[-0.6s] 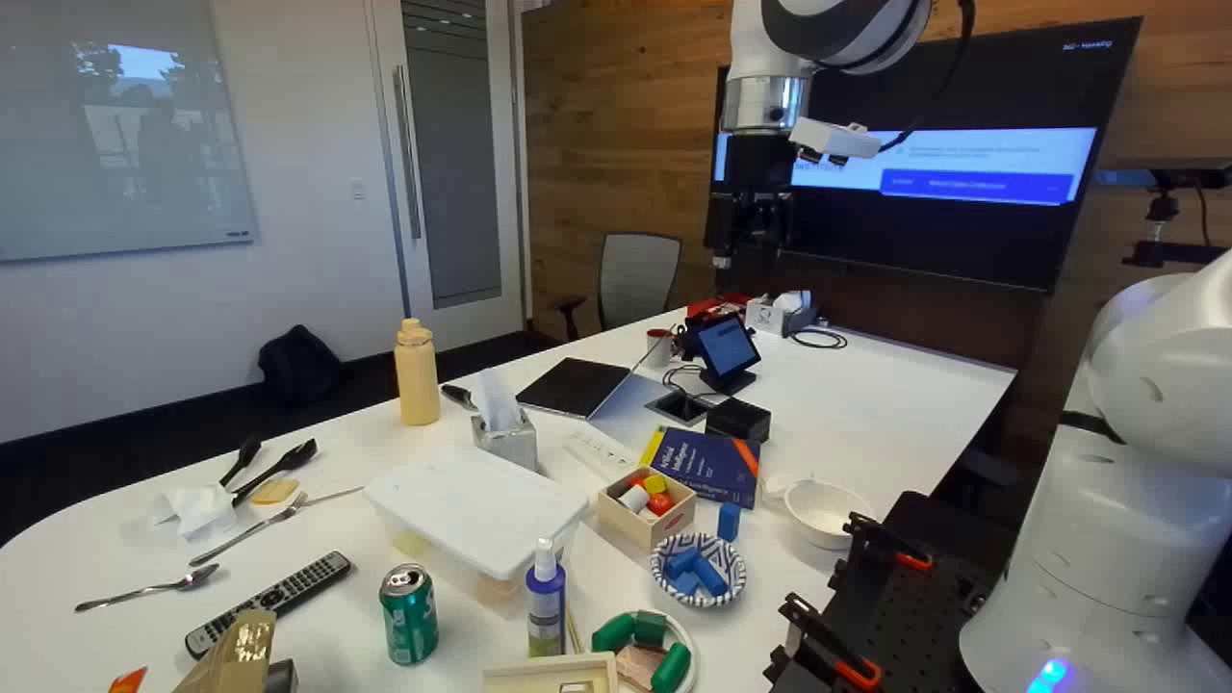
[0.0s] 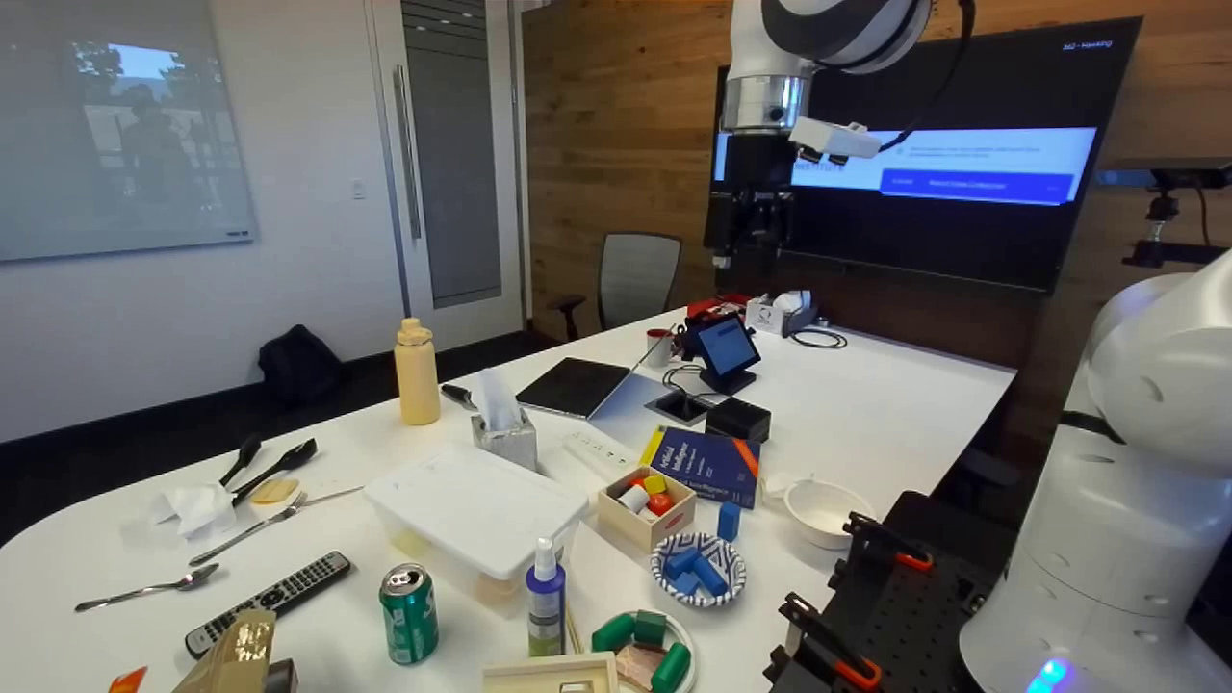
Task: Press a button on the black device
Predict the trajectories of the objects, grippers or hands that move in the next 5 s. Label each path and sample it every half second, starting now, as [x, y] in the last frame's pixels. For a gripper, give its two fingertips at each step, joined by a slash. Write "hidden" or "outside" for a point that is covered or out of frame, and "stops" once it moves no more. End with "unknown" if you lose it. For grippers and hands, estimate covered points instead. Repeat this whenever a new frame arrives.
gripper: [760, 278]/[723, 287] [759, 279]/[721, 287] [733, 287]/[690, 287] [717, 328]/[675, 325] [726, 352]/[687, 349] [738, 385]/[711, 381] [729, 399]/[725, 399] [730, 407]/[729, 407] [732, 419]/[732, 419] stops

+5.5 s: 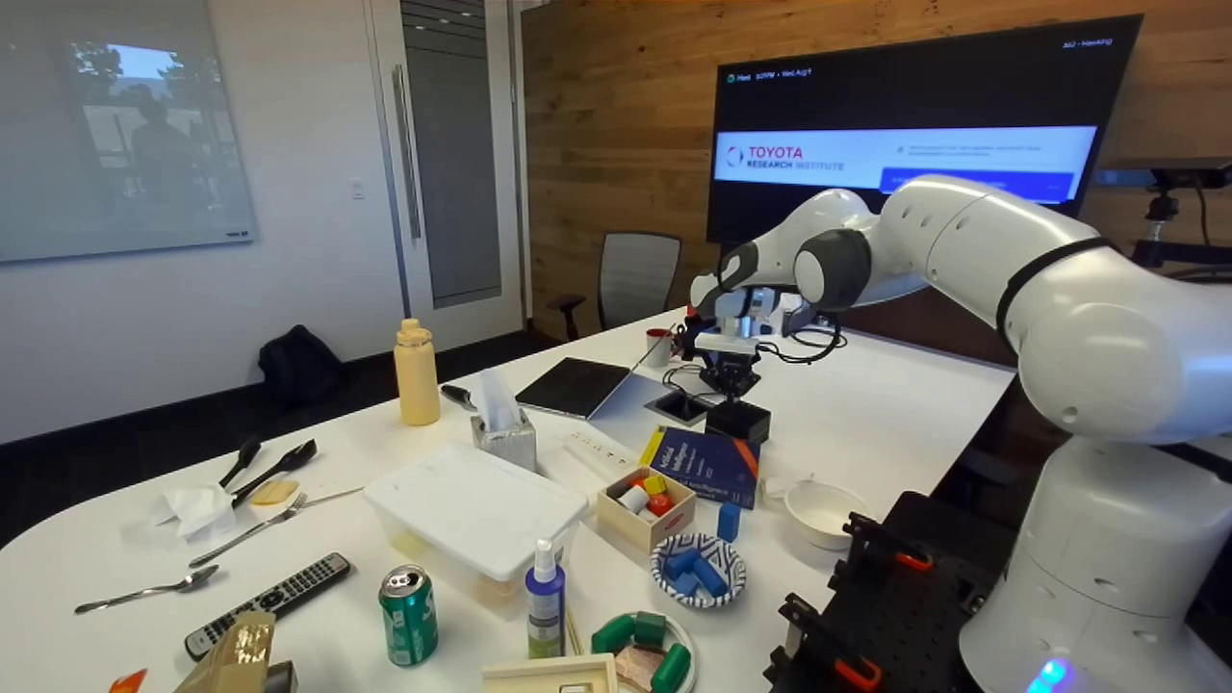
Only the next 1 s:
gripper: [731, 411]/[731, 411] [717, 360]/[705, 357] [706, 340]/[672, 331]

